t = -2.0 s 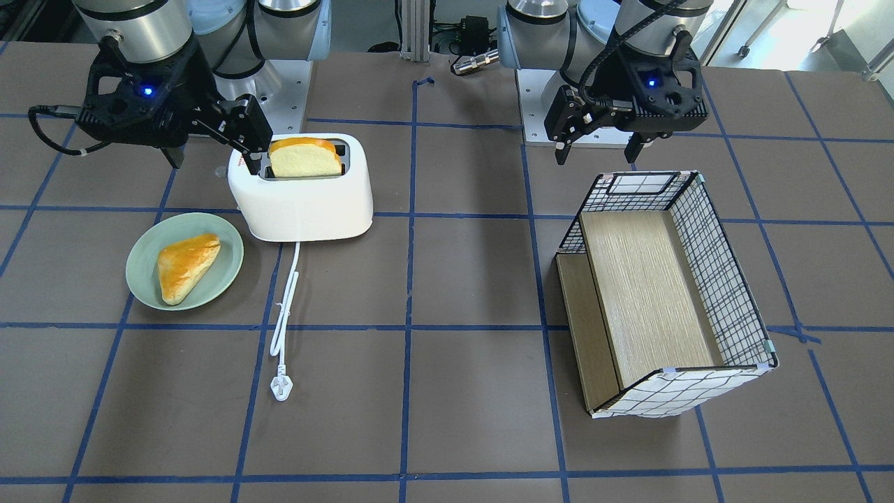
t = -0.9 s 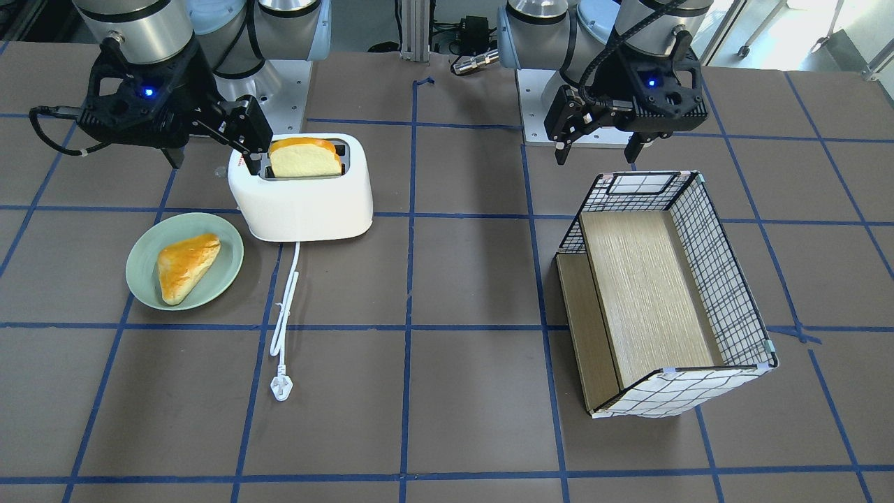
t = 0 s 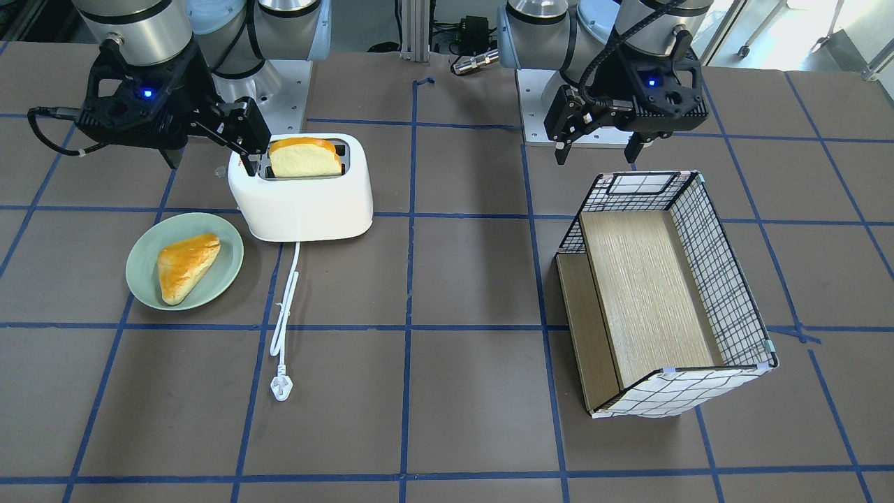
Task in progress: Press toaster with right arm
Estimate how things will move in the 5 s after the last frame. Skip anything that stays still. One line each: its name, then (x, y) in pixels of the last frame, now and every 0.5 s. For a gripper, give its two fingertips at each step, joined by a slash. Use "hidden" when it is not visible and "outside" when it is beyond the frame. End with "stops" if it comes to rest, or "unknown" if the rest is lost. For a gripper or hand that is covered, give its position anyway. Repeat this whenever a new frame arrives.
robot's right gripper: (251, 170)/(180, 163) (251, 171)/(180, 165) (247, 174)/(175, 166) (244, 180)/(173, 172) (229, 187)/(163, 180) (186, 190)/(166, 189) (167, 190)/(166, 190) (157, 190)/(157, 190) (186, 172)/(186, 172) (208, 167)/(208, 167) (218, 167)/(217, 167)

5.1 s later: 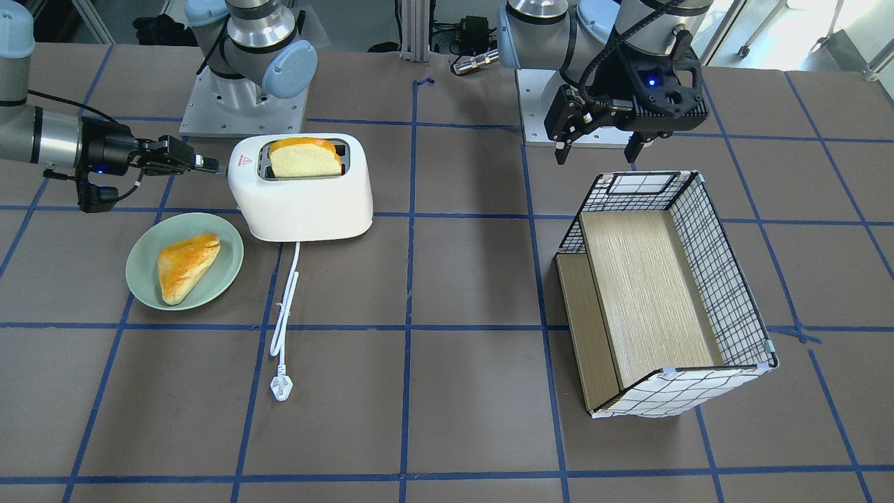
robot's right gripper: (218, 166)/(217, 167) (218, 165)/(218, 165) (220, 171)/(220, 171) (220, 176)/(220, 176) (221, 181)/(221, 181) (228, 185)/(228, 185) (218, 184)/(218, 184) (192, 183)/(192, 183) (139, 183)/(129, 183) (94, 176)/(51, 170) (123, 179)/(66, 167)

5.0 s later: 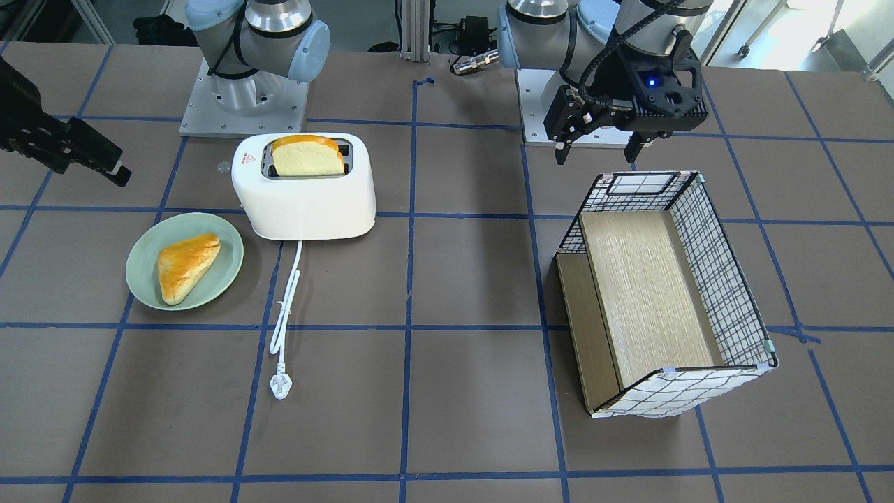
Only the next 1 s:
robot's right gripper: (123, 179)/(66, 167) (206, 186)/(143, 171) (236, 187)/(171, 170)

